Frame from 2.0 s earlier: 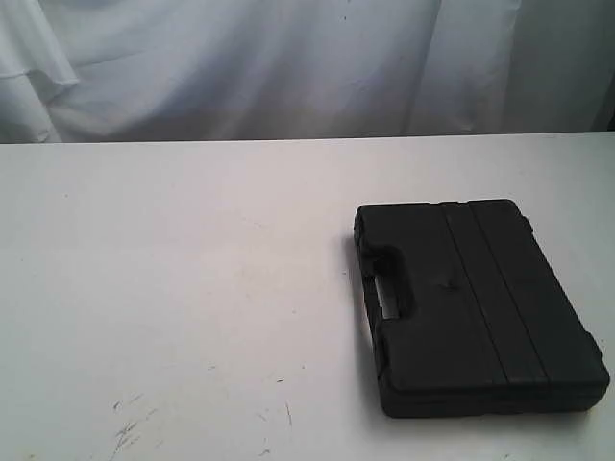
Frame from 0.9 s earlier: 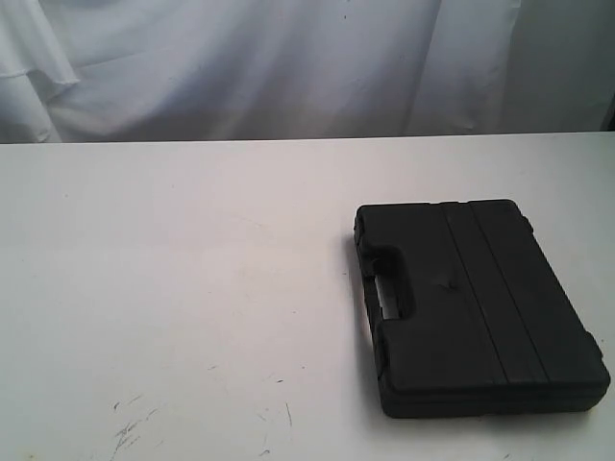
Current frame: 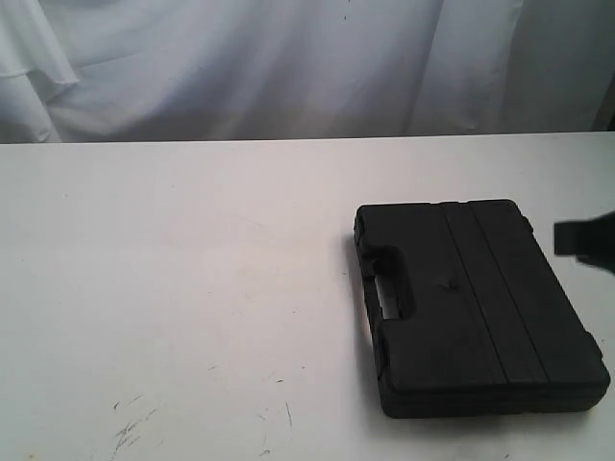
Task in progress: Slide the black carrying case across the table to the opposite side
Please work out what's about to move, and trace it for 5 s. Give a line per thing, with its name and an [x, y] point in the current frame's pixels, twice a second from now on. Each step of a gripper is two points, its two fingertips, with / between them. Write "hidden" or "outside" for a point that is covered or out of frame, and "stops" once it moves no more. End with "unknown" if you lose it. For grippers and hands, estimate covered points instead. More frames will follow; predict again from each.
black carrying case: [475, 308] [475, 308] [475, 308] [475, 308] [475, 308] [475, 308] [454, 310] [397, 305] [358, 297] [333, 292] [319, 292]
robot's right gripper: [583, 249]/[583, 249] [556, 291]/[556, 291] [435, 211]/[435, 211] [350, 262]/[359, 263] [347, 286]/[383, 285] [351, 318]/[380, 317] [345, 317]/[359, 317] [289, 309]/[303, 310] [253, 299]/[266, 300] [230, 292]/[244, 293] [215, 294]/[229, 295]

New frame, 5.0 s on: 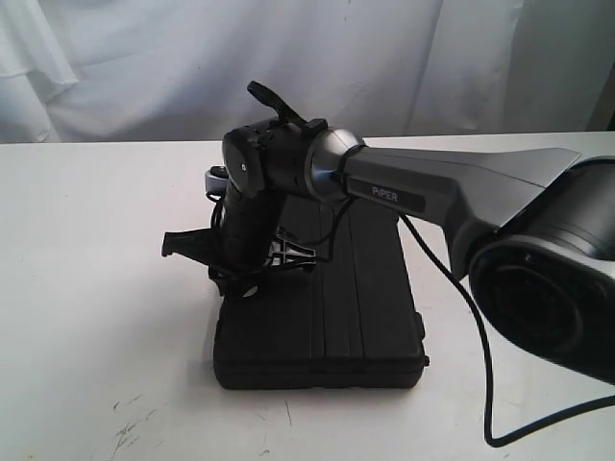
robot's right gripper: [215, 294]/[229, 295] [210, 289]/[230, 292] [225, 245]/[247, 247] [259, 179]/[259, 179] [323, 111]/[323, 111] [390, 108]/[390, 108] [504, 125]/[504, 125] outside outside outside outside

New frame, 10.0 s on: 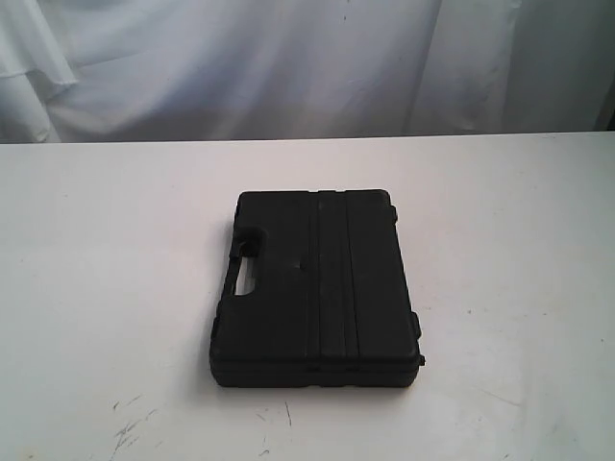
black carrying case: [317, 291] [317, 291] [317, 291] [317, 291] [317, 291] [292, 297] [227, 298] [165, 302] [145, 305] [135, 306] [135, 306]
robot's left gripper: outside [61, 188]/[61, 188] [179, 205]/[180, 205] [204, 238]/[240, 237] [220, 266]/[254, 265] [215, 270]/[227, 270] [161, 276]/[174, 276] [85, 280]/[99, 282] [67, 282]/[80, 284] [59, 286]/[72, 287] [26, 249]/[80, 254]

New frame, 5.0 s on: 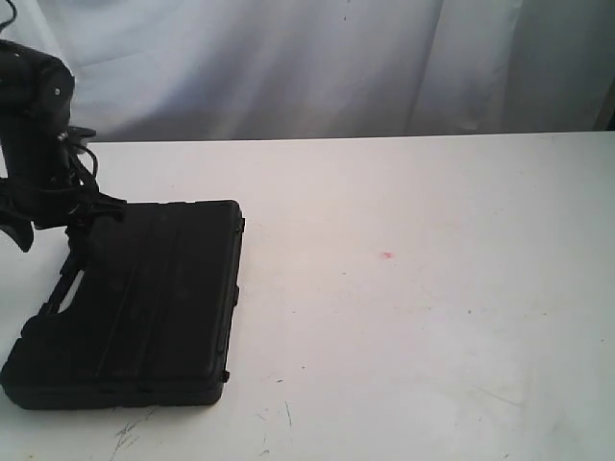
robot's left gripper: [26, 249]/[80, 254] [71, 144]/[71, 144] [52, 160]/[52, 160] [13, 178]/[13, 178] outside outside outside outside outside outside outside

